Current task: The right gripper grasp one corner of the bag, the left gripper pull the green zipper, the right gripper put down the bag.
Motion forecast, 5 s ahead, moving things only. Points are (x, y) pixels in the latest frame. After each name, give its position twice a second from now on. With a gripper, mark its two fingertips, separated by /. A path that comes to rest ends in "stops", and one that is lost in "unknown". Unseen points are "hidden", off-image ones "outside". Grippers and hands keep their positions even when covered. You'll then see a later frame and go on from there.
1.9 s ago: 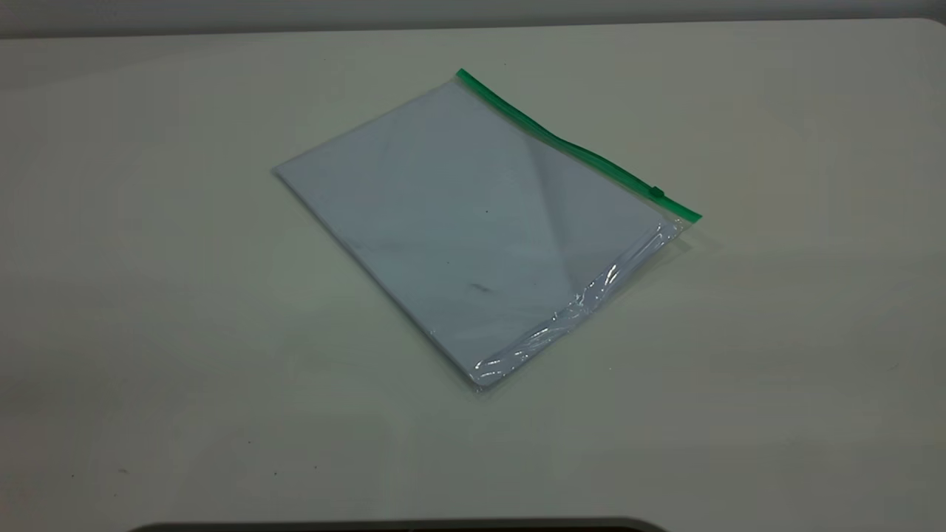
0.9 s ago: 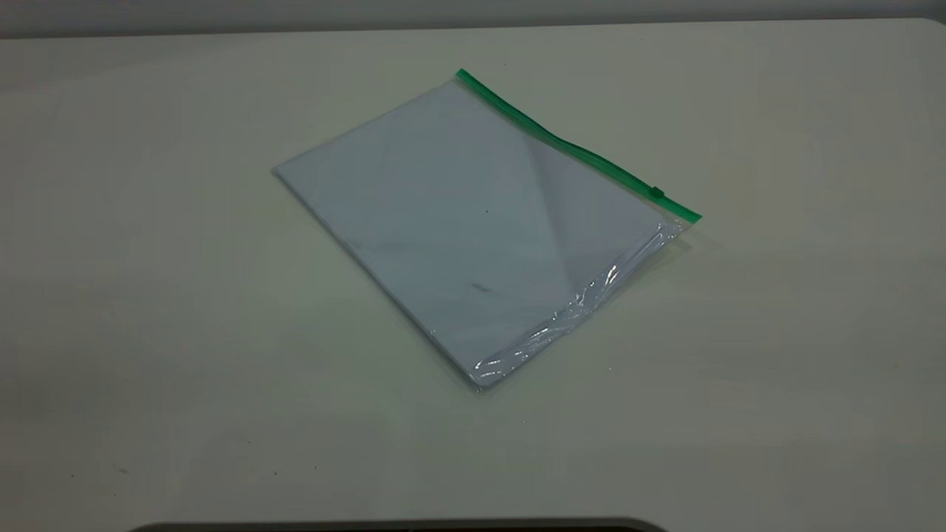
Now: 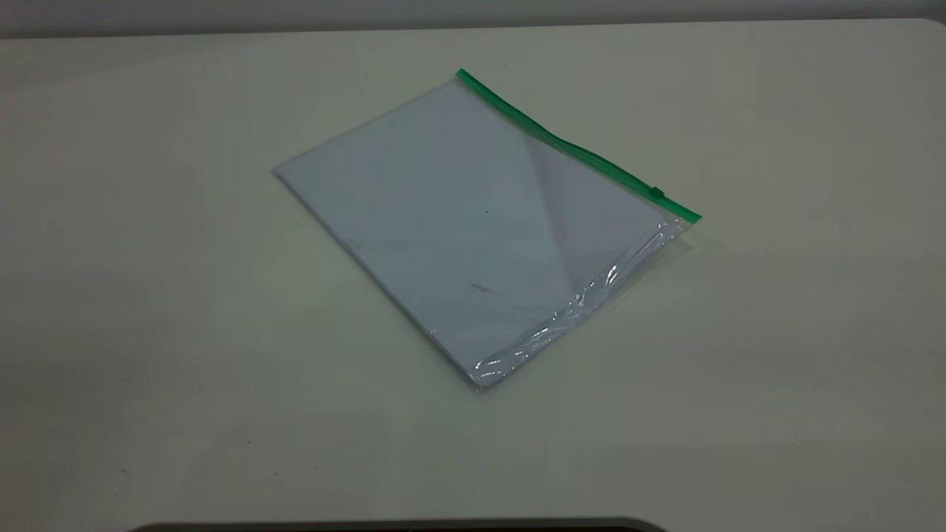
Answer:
clear plastic bag with green zipper: (480, 220) (480, 220) (480, 220) (480, 220) (480, 220) (480, 220) (480, 220) (478, 219) (430, 231) (409, 243) (408, 238)
robot's left gripper: outside outside outside outside outside outside outside outside outside outside/(298, 1) (450, 41)/(474, 63)
robot's right gripper: outside outside outside (776, 201)/(830, 211) (691, 219)/(726, 239) (670, 215)/(695, 238) (626, 215)/(651, 238) (624, 221)/(631, 226) (582, 198)/(584, 199) (545, 183)/(546, 183) (543, 162)/(544, 161)

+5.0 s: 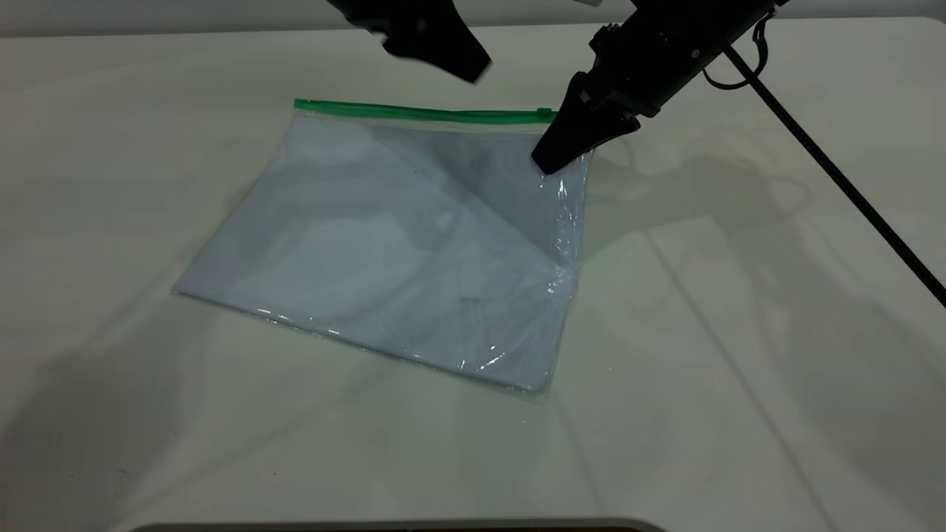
clear plastic bag with green zipper: (408, 238) (408, 238) (409, 239) (414, 242) (414, 244) (416, 243) (427, 235) (440, 229) (459, 223) (482, 212) (496, 204)
robot's left gripper: (459, 48)/(481, 70) (530, 85)/(544, 112) (537, 95)/(552, 121) (548, 92)/(564, 116) (555, 105)/(568, 124) (561, 115)/(566, 122) (562, 114)/(564, 117) (568, 103)/(570, 106) (569, 93)/(571, 96) (560, 71)/(562, 74) (512, 65)/(514, 68)
robot's right gripper: (543, 162)/(544, 162) (543, 162)/(545, 162) (543, 163)/(545, 163) (545, 165)/(546, 165) (547, 167)/(548, 167) (547, 167)/(548, 167) (553, 161)/(554, 161) (576, 143)/(577, 143) (599, 132)/(600, 132) (622, 114)/(623, 114) (643, 109)/(644, 109)

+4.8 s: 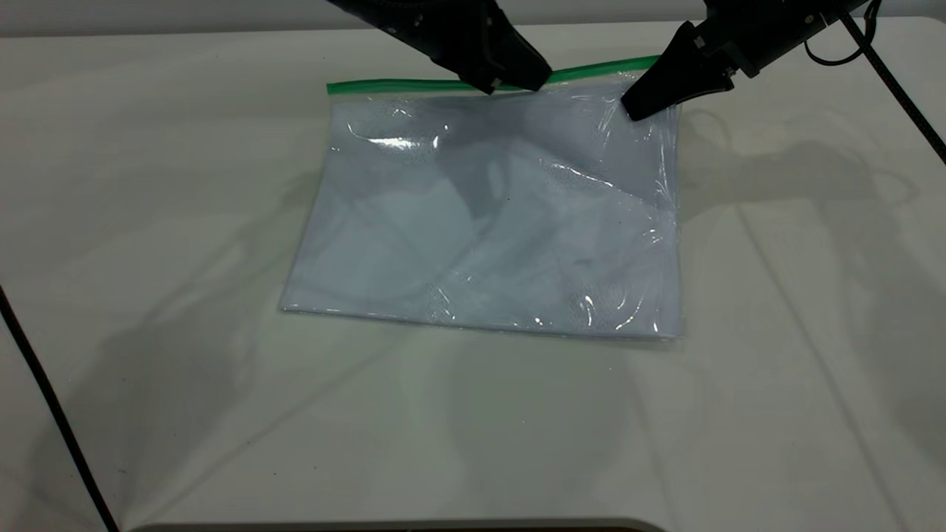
clear plastic bag with green zipper: (494, 207) (498, 200) (503, 193) (509, 192) (516, 197) (531, 203) (543, 209) stops
robot's left gripper: (535, 70)/(537, 74) (490, 60)/(492, 63) (444, 51)/(447, 54) (389, 64)/(391, 66) (361, 68)/(363, 70) (354, 67)/(356, 70) (350, 47)/(364, 60) outside outside outside outside
robot's right gripper: (637, 110)/(638, 110) (644, 106)/(646, 106) (654, 105)/(656, 105) (661, 110)/(663, 109) (665, 112)/(666, 111) (665, 111)/(666, 111) (673, 111)/(684, 106) (741, 66)/(769, 46) outside outside outside

